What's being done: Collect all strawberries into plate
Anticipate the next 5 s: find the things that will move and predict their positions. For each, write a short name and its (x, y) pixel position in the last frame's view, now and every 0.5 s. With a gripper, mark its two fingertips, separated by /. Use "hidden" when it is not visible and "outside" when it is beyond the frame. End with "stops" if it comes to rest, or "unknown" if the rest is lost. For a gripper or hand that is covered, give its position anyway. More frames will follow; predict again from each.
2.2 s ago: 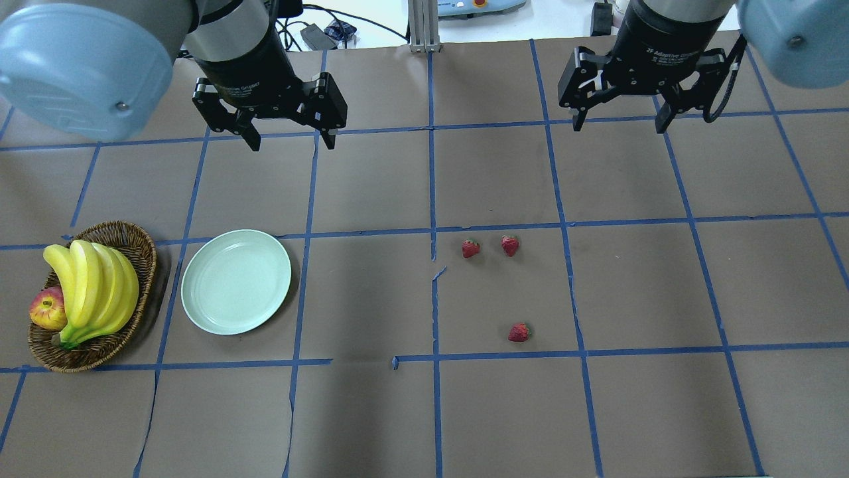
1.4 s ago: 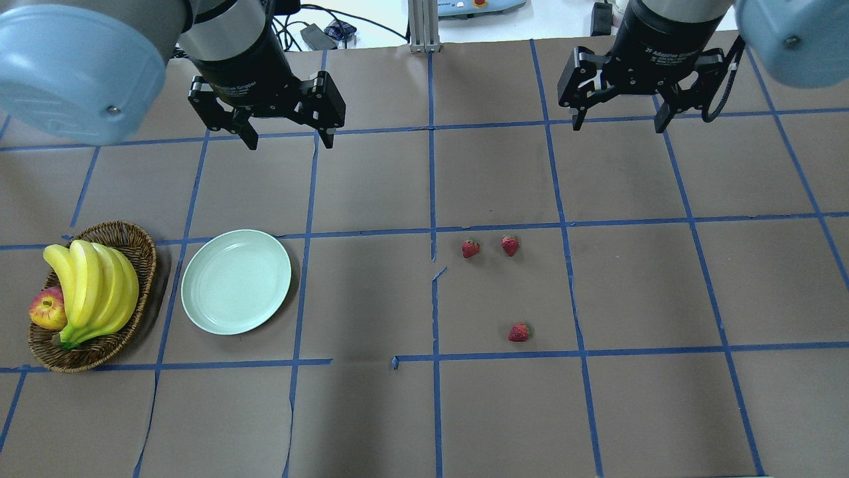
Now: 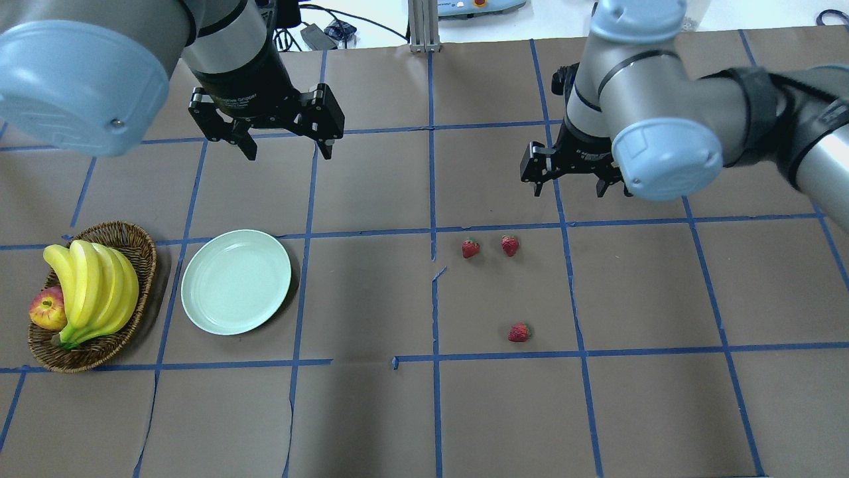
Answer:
red strawberry: (509, 246) (509, 246) (509, 246) (506, 235) (502, 222) (466, 242) (427, 265) (394, 285) stops
robot's right gripper: (541, 190)/(598, 192) (510, 231)/(558, 234) (500, 248)/(545, 251) (505, 247)/(533, 249) (499, 225)/(515, 226) (426, 236)/(443, 239) (387, 285)/(406, 287) (387, 265)/(434, 269) (432, 235)/(480, 240) (445, 244)/(489, 248) (458, 250)/(481, 251)

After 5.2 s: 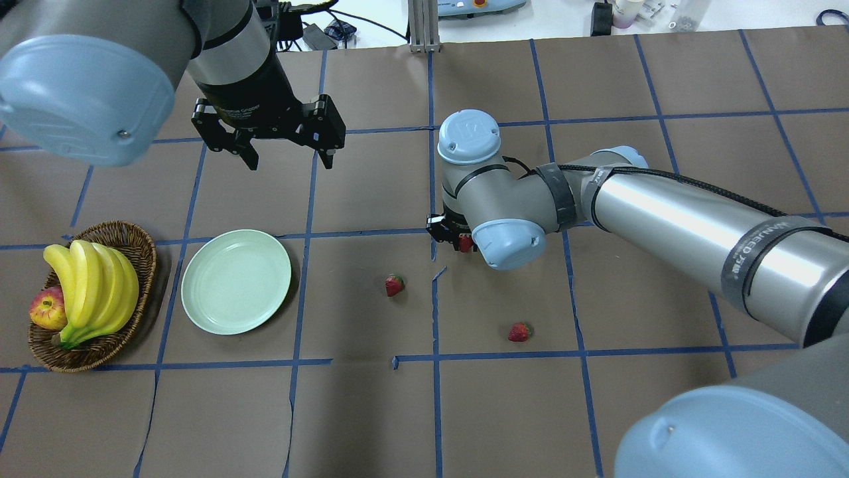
red strawberry: (466, 243) (414, 257) (364, 271) (336, 287) (320, 308) stops
red strawberry: (519, 332) (519, 332) (519, 332) (519, 332) (519, 332) (519, 332) (519, 332) (517, 324) (478, 284) (393, 301) (369, 303)
robot's right gripper: (459, 246)/(476, 247) (396, 242)/(412, 246) (356, 271)/(372, 276) (344, 251)/(385, 264) (407, 243)/(454, 247) (488, 300)/(538, 298) (503, 331)/(551, 329) (514, 330)/(534, 330) (471, 283)/(490, 286) (376, 300)/(395, 304) (356, 302)/(374, 306)

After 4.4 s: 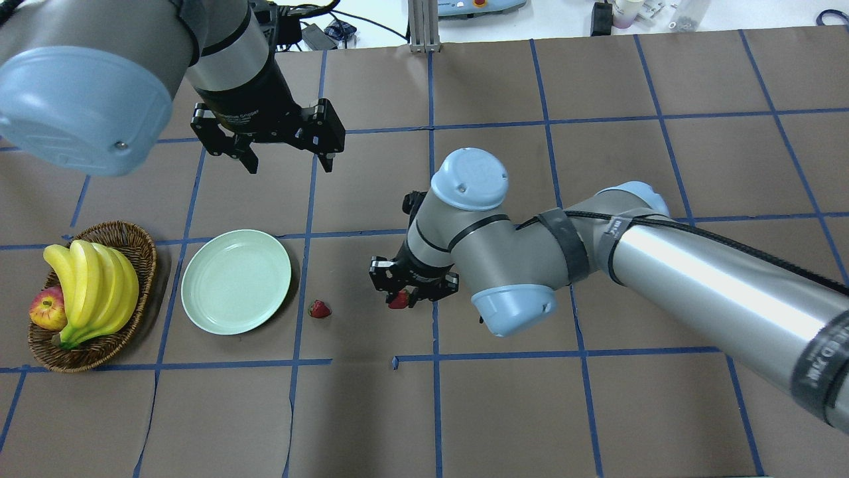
red strawberry: (399, 300) (375, 303) (353, 300) (340, 292) stops
robot's left gripper: (258, 168)/(327, 166) (259, 168)/(327, 166) (258, 169)/(327, 166) (258, 168)/(327, 166) (258, 168)/(327, 166) (259, 169)/(327, 167) (262, 177)/(329, 176) (265, 209)/(327, 209) (269, 252)/(321, 256) (282, 287)/(327, 290) (294, 301)/(332, 305)
robot's right gripper: (394, 295)/(413, 299) (356, 300)/(375, 304) (346, 294)/(382, 302) (404, 246)/(454, 251) (522, 217)/(578, 210) (605, 155)/(672, 142) (619, 151)/(691, 139) (619, 156)/(691, 145) (615, 143)/(689, 137) stops

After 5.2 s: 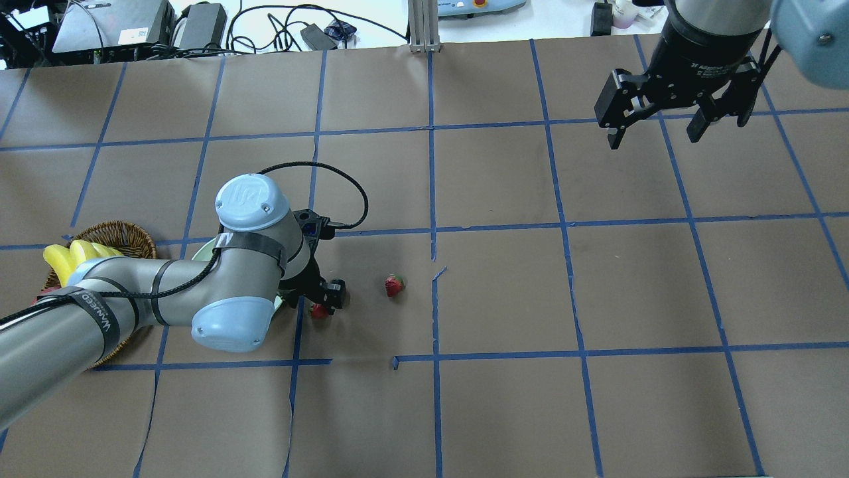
red strawberry: (318, 309) (318, 309) (305, 300) (272, 273) (253, 258) hidden hidden hidden hidden hidden (211, 268)
red strawberry: (336, 288) (336, 288) (336, 289) (337, 291) (338, 292) (338, 292) (338, 292) (338, 292) (310, 286) (278, 280) (262, 279)
robot's left gripper: (296, 303)/(332, 309) (300, 304)/(330, 313) (307, 300)/(323, 305) (282, 261)/(299, 265) (236, 266)/(253, 270) (239, 260)/(286, 265) (312, 275)/(357, 276) (327, 291)/(359, 293) (324, 278)/(340, 279) (256, 253)/(272, 256) (242, 263)/(277, 266)

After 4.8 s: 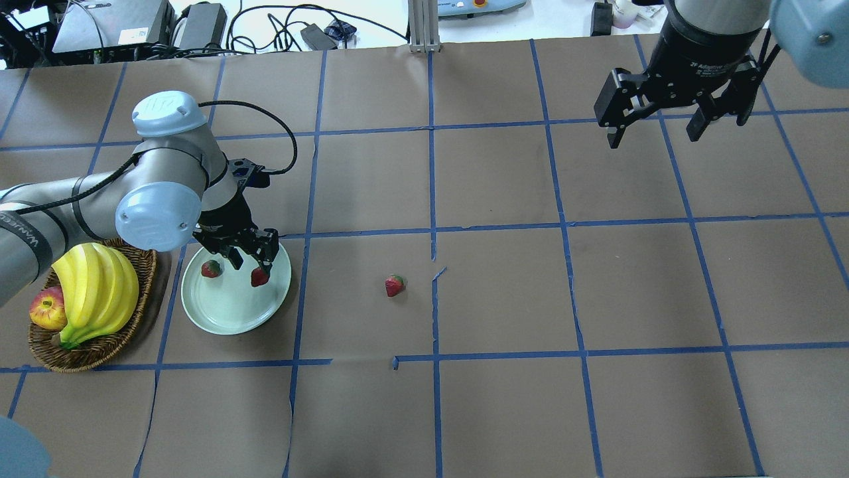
red strawberry: (394, 285) (394, 285) (394, 285) (394, 285) (385, 278) (320, 248) (246, 257) (227, 261) (234, 267) stops
red strawberry: (260, 276) (264, 283) (268, 291) stops
robot's left gripper: (242, 265)/(267, 269) (272, 250)/(321, 248) (366, 264)/(413, 260) (380, 281)/(418, 280) (386, 277)/(403, 277) (316, 245)/(333, 247) (239, 258)/(257, 261) (228, 218)/(278, 225) (244, 153)/(306, 154) (240, 128)/(305, 128) (236, 140)/(302, 141)

